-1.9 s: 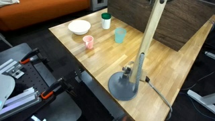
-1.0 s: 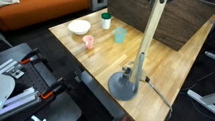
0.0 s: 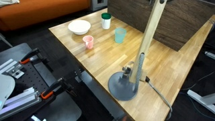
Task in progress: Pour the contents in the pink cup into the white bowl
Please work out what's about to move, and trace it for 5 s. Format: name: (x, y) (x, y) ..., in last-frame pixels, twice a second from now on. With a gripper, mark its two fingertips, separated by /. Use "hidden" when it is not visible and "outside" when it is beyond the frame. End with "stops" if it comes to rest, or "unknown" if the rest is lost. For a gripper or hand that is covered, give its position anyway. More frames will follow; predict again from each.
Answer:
black two-finger gripper: outside outside outside outside outside outside (79, 15)/(91, 10) (83, 25)/(95, 20) (82, 25)/(95, 20) (81, 27)/(95, 23) (79, 28)/(95, 25)

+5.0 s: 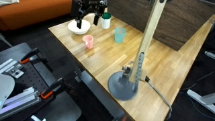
black two-finger gripper: (79, 28)/(95, 25) (81, 27)/(98, 24) (69, 30)/(89, 29) (68, 31)/(89, 31) (67, 33)/(88, 33) (67, 33)/(88, 34) (69, 40)/(89, 42) (70, 42)/(89, 45) (71, 44)/(89, 47) (75, 45)/(93, 48) (80, 47)/(96, 50)

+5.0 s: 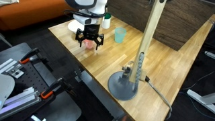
pink cup: (88, 42) (88, 42) (88, 42) (87, 40) (86, 34) (85, 29) (83, 26) (82, 23) (82, 21) (83, 21) (84, 21)
black two-finger gripper: (80, 47)/(96, 50) (82, 48)/(93, 50) (85, 49)/(89, 49) (85, 47)/(88, 47) (85, 41)/(88, 41) (85, 36)/(88, 36) (84, 33)/(87, 32) (83, 30)/(86, 29) (84, 27)/(87, 26) (86, 25)/(89, 24) (87, 25)/(89, 24)

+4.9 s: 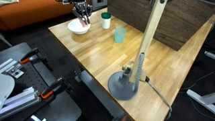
pink cup: (84, 21) (83, 21) (79, 20) (81, 21) (83, 20) (85, 19) (84, 19) (84, 18) (83, 17) stops
black two-finger gripper: (87, 25)/(89, 24) (86, 24)/(89, 23) (81, 22)/(84, 21) (84, 20)/(87, 19) (86, 18)/(89, 18) (88, 15)/(90, 14) (88, 15)/(90, 15) (87, 14)/(90, 13) (87, 12)/(89, 12) stops

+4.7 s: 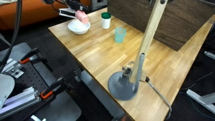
pink cup: (82, 17) (82, 17) (82, 17) (82, 18) (85, 21) (86, 21) (90, 20) (91, 25) (82, 34) (78, 36) (77, 36)
black two-finger gripper: (86, 11)/(89, 11) (86, 11)/(89, 11) (86, 10)/(89, 10) (86, 12)/(89, 12) (88, 20)/(91, 19) (88, 22)/(91, 22) (90, 24)/(93, 23) (88, 31)/(92, 30) (79, 42)/(82, 41) (75, 44)/(79, 44) (74, 44)/(77, 44)

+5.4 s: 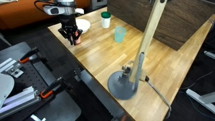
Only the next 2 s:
black two-finger gripper: (72, 45)/(75, 45) (72, 45)/(75, 46) (69, 43)/(79, 44) (67, 43)/(79, 44) (61, 42)/(76, 44)

